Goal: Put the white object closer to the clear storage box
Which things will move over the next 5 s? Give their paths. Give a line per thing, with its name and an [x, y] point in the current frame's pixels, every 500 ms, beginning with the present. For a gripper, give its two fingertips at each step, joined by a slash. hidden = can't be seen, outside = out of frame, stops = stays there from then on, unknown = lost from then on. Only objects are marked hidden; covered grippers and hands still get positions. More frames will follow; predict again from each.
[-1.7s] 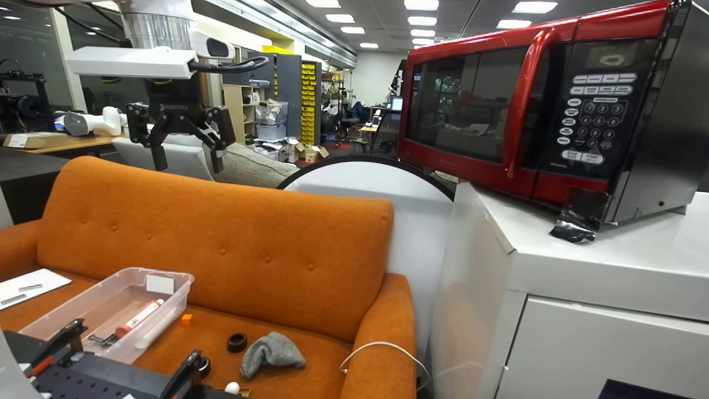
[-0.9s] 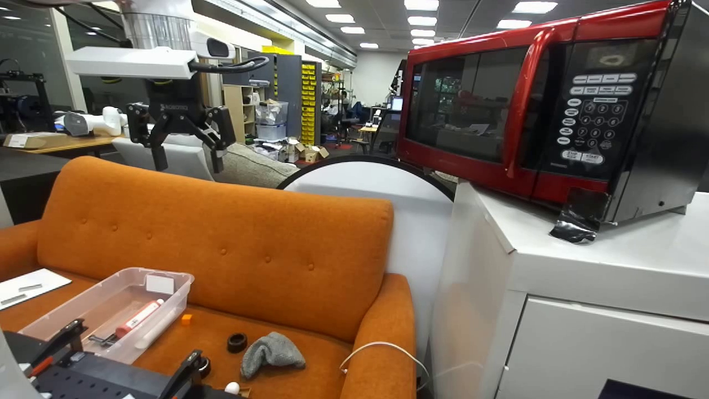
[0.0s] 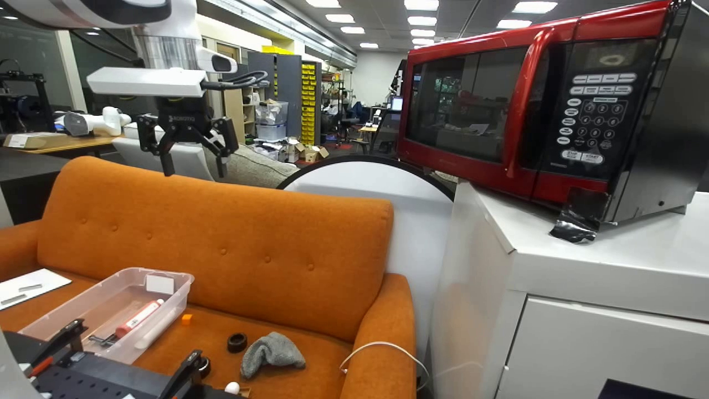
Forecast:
gripper: [223, 175]/[174, 175] [232, 204]/[192, 205] [235, 208]/[197, 209] [237, 219]/[201, 218] [258, 251]/[228, 247] [259, 252]/[229, 248] [258, 252]/[229, 248] [261, 266]/[233, 261] [262, 298]/[240, 286] [263, 299]/[241, 288] [250, 316]/[232, 301]

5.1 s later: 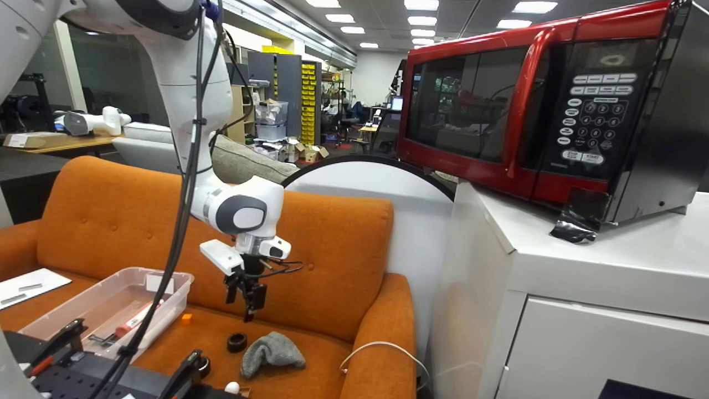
gripper: [247, 320]/[230, 304] [244, 340]/[231, 319] [243, 339]/[231, 319] [238, 360]/[233, 336] [239, 376]/[238, 349] [238, 379]/[237, 352] [239, 394]/[241, 366] outside/[242, 373] outside/[238, 381] outside/[238, 382] outside/[232, 388]

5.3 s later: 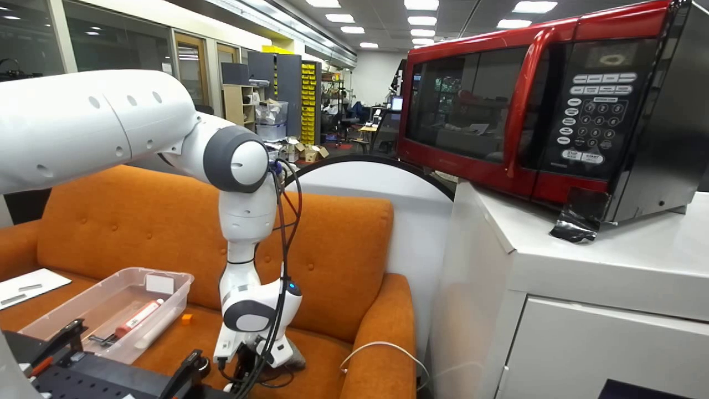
small white rounded object: [232, 389] [234, 384] [237, 373] [236, 366] [229, 351] [217, 339] [196, 337] [178, 339] [174, 339] [167, 346] [156, 358]
gripper: outside/[231, 388] [230, 397]/[232, 385] [240, 378]/[241, 367] [236, 377]/[237, 365] [232, 360]/[231, 349] [224, 343]/[219, 335] [201, 342]/[192, 336] [184, 342]/[171, 338] [182, 344]/[169, 340] [176, 349]/[163, 345] [160, 362]/[147, 357]

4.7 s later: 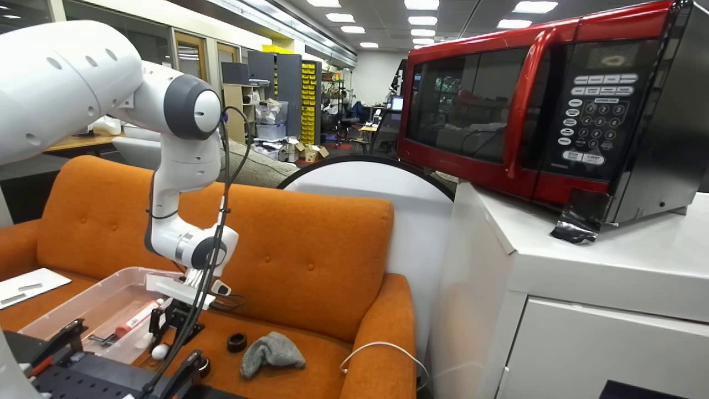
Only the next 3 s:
gripper: [168, 356]/[154, 351] [159, 369]/[146, 363] [156, 391]/[143, 386] [157, 395]/[141, 389] [172, 387]/[142, 376] [190, 360]/[161, 350] [214, 328]/[186, 321]

